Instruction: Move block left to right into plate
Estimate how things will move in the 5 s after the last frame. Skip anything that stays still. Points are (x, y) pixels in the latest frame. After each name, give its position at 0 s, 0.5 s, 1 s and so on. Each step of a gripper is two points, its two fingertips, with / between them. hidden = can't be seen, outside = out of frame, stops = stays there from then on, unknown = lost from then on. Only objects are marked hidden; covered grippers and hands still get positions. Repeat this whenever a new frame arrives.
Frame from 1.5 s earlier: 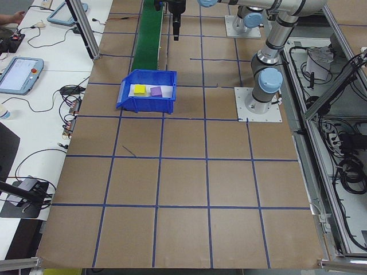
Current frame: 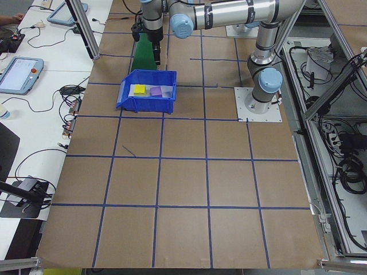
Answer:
purple block: (156, 92) (156, 92) (156, 92) (156, 92) (155, 90) (152, 78) (149, 70) (146, 64) (142, 58) stops
robot's left gripper: (152, 73)/(152, 61) (150, 88)/(150, 76) (152, 93)/(152, 82) (156, 95)/(156, 91) (155, 92)/(155, 91) (152, 79)/(152, 78) (149, 61)/(149, 60) (144, 55)/(144, 54) (142, 58)/(143, 55) (144, 62)/(147, 52) (144, 57)/(146, 47)

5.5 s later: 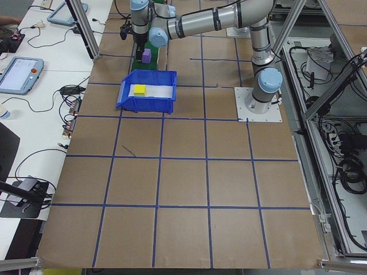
purple block: (146, 56) (146, 51) (147, 48) (147, 44) (148, 41) (148, 37) hidden hidden hidden hidden hidden
yellow block: (140, 91) (140, 91) (140, 91) (140, 91) (141, 86) (144, 75) (146, 64) (147, 53) (146, 59) stops
robot's left gripper: (138, 69)/(140, 58) (136, 85)/(139, 73) (136, 92)/(139, 81) (140, 95)/(141, 90) (139, 92)/(140, 89) (143, 79)/(144, 76) (148, 60)/(148, 58) (148, 54)/(148, 52) (146, 61)/(146, 58) (145, 66)/(147, 56) (145, 60)/(147, 50)
robot's right gripper: outside outside outside outside outside outside outside outside outside (161, 1)/(161, 1) (152, 1)/(153, 2)

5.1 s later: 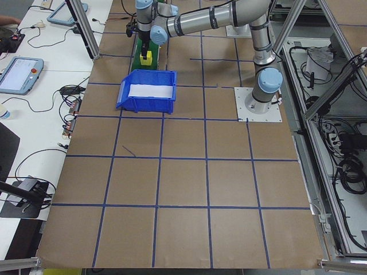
yellow block: (146, 58) (147, 54) (147, 51) (148, 47) (148, 44) (148, 41) (149, 37) (149, 34) (150, 31) (150, 28) (151, 26)
robot's left gripper: (146, 57)/(148, 47) (157, 53)/(159, 42) (170, 47)/(172, 36) (173, 45)/(175, 34) stops
robot's right gripper: (150, 3)/(152, 3) (151, 11)/(153, 11) (151, 12)/(154, 11) (151, 13)/(154, 11) (153, 14)/(153, 13) (155, 4)/(154, 2) outside outside outside outside outside

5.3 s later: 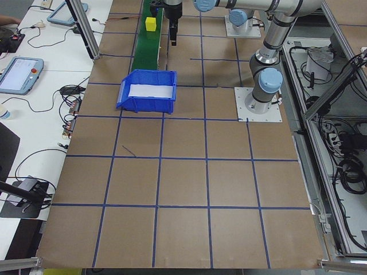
yellow block: (151, 24) (151, 21) (152, 18) (152, 15) (153, 10) (153, 6) hidden hidden hidden hidden hidden
robot's right gripper: outside (157, 4)/outside (154, 12)/(156, 8) (153, 15)/(155, 11) (154, 16)/(156, 14) (154, 9)/(155, 7) outside outside outside stops

